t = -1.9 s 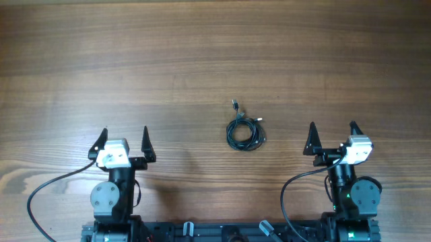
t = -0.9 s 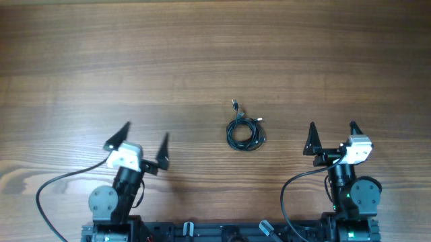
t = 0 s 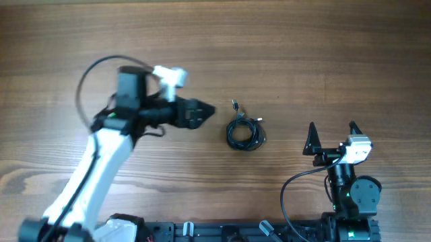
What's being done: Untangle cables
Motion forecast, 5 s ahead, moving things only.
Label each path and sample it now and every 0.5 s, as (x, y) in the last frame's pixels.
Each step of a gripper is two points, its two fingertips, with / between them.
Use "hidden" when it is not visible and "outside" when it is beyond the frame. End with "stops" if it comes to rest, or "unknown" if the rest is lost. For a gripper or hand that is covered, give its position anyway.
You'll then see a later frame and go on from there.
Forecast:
thin black cable: (245, 132) (245, 132) (245, 132) (246, 117) (251, 106) (252, 105) (254, 106) (249, 114) (245, 121) (242, 110) (280, 82)
black USB cable: (245, 131) (245, 131) (245, 131) (246, 116) (251, 106) (252, 105) (254, 107) (248, 117) (243, 127) (240, 121) (248, 116)
coiled black cable: (245, 134) (245, 134) (245, 134) (246, 118) (251, 108) (252, 106) (253, 108) (248, 119) (242, 129) (240, 124) (244, 123)
robot's left gripper: (190, 104)/(211, 110) (205, 124)/(234, 123) (224, 132)/(232, 132) (232, 113)/(232, 113) (237, 103)/(237, 103) (241, 100)/(241, 100) (216, 97)/(222, 97) (203, 86)/(228, 85) (223, 80)/(244, 86) (216, 86)/(240, 91) (207, 81)/(235, 84)
robot's right gripper: (313, 123)/(350, 122) (313, 123)/(350, 122) (313, 123)/(350, 122) (313, 123)/(350, 122) (303, 124)/(333, 116) (260, 108)/(270, 109) (268, 92)/(269, 92) (263, 76)/(263, 76) (252, 94)/(252, 94) (257, 85)/(257, 85) outside

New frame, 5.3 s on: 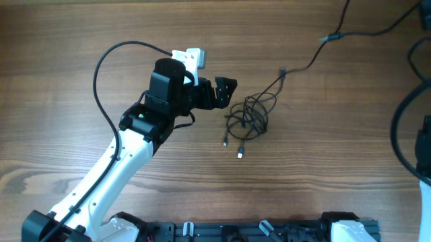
thin black cable: (303, 65) (323, 71) (302, 61) (276, 47) (265, 40) (258, 42) (240, 55) (210, 77) (180, 95) (149, 111) (139, 115)
robot's left gripper: (206, 80)/(235, 83) (205, 81)/(234, 83) (215, 78)/(242, 84) (240, 57)/(267, 80) (243, 52)/(266, 73) (236, 37)/(268, 59) (251, 45)/(251, 45) (215, 9)/(216, 10) outside (101, 96)/(121, 91) (108, 97)/(129, 80)
robot's right gripper: outside outside outside outside outside outside outside (338, 0)/(356, 23) (320, 21)/(339, 41) (300, 23)/(322, 40) (238, 47)/(271, 50)

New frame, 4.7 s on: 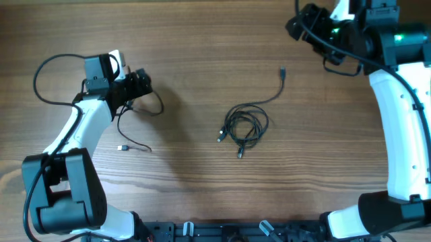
thin black cable: (137, 117) (139, 115) (136, 115) (134, 116) (139, 103) (154, 82) (193, 77) (205, 79) stops
robot's left gripper: (124, 88)/(148, 79) (117, 95)/(134, 78) (119, 94)/(126, 73) (125, 94)/(131, 71) (117, 103)/(125, 81) (113, 74)/(129, 53) (149, 62)/(172, 57) (134, 49)/(168, 51) (160, 31)/(187, 35) (179, 65)/(199, 74) (187, 71)/(187, 71)
robot's right gripper: (287, 25)/(312, 42) (197, 85)/(224, 71) (145, 128)/(156, 104) (124, 154)/(129, 126) (123, 111)/(124, 111) (153, 39)/(153, 39) (201, 25)/(231, 26) (238, 35)/(265, 48) (238, 50)/(262, 68) (238, 54)/(262, 72) (238, 54)/(263, 73)

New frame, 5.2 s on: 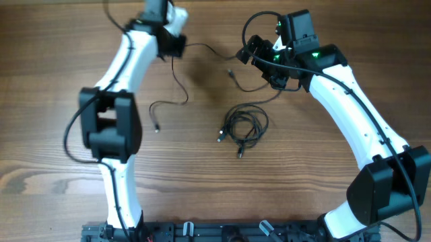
thin black cable: (203, 75) (202, 78) (194, 62) (179, 32) (126, 21) (49, 40) (42, 40) (41, 41) (49, 30) (62, 24) (67, 27)
robot's left gripper: (180, 51)/(180, 51) (120, 11)/(131, 6) (160, 62)/(178, 62) (171, 51)/(171, 51) outside outside/(10, 35) (13, 100)/(28, 81) (22, 102)/(29, 88) (31, 70)/(31, 70) (69, 31)/(74, 3) (108, 42)/(129, 23)
robot's right gripper: (238, 54)/(263, 73) (238, 55)/(263, 74) (239, 59)/(264, 78) (239, 59)/(264, 78) (239, 59)/(264, 78) (240, 63)/(265, 82) (240, 68)/(267, 85) (239, 70)/(266, 88) (237, 71)/(263, 88) (237, 73)/(264, 90) (287, 67)/(313, 89)

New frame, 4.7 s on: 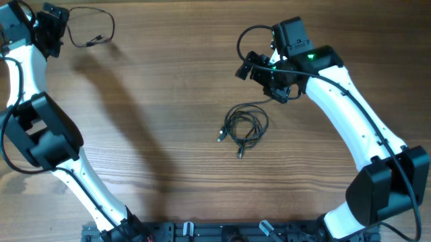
black USB cable: (251, 119) (246, 113) (241, 108) (236, 102) (251, 78) (263, 49) (252, 49) (243, 49) (235, 47) (196, 41) (151, 44)
coiled black cable: (244, 128) (242, 122) (239, 117) (236, 112) (238, 110) stops
robot's left gripper: (60, 37)/(68, 10) (174, 67)/(203, 57) (174, 67)/(204, 58) (175, 67)/(205, 58) (175, 67)/(205, 58) (176, 25)/(206, 18) (221, 14)/(240, 34) (245, 16)/(256, 33) (246, 19)/(247, 21) outside outside
robot's right gripper: (238, 73)/(265, 90) (305, 97)/(336, 115) (247, 127)/(264, 137) (229, 74)/(229, 74) outside outside outside outside (245, 0)/(245, 1) outside/(262, 15) (281, 7)/(304, 38)

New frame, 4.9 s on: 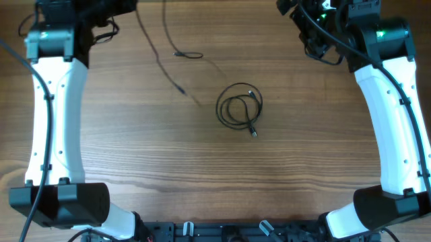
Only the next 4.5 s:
black USB cable: (164, 39) (116, 58) (67, 77) (63, 84) (63, 86) (55, 85) (50, 85) stops
robot's left gripper: outside (66, 9)/(66, 9) outside (28, 85)/(37, 65) (32, 99)/(42, 85) (14, 101)/(14, 101) (20, 112)/(26, 92) (91, 91)/(107, 70) (98, 90)/(117, 81) (107, 70)/(107, 70)
robot's right gripper: (280, 3)/(302, 34) (281, 8)/(305, 39) (283, 12)/(307, 42) (283, 14)/(308, 44) (282, 21)/(307, 50) (280, 21)/(305, 51) (280, 21)/(305, 51) (276, 24)/(303, 51) stops

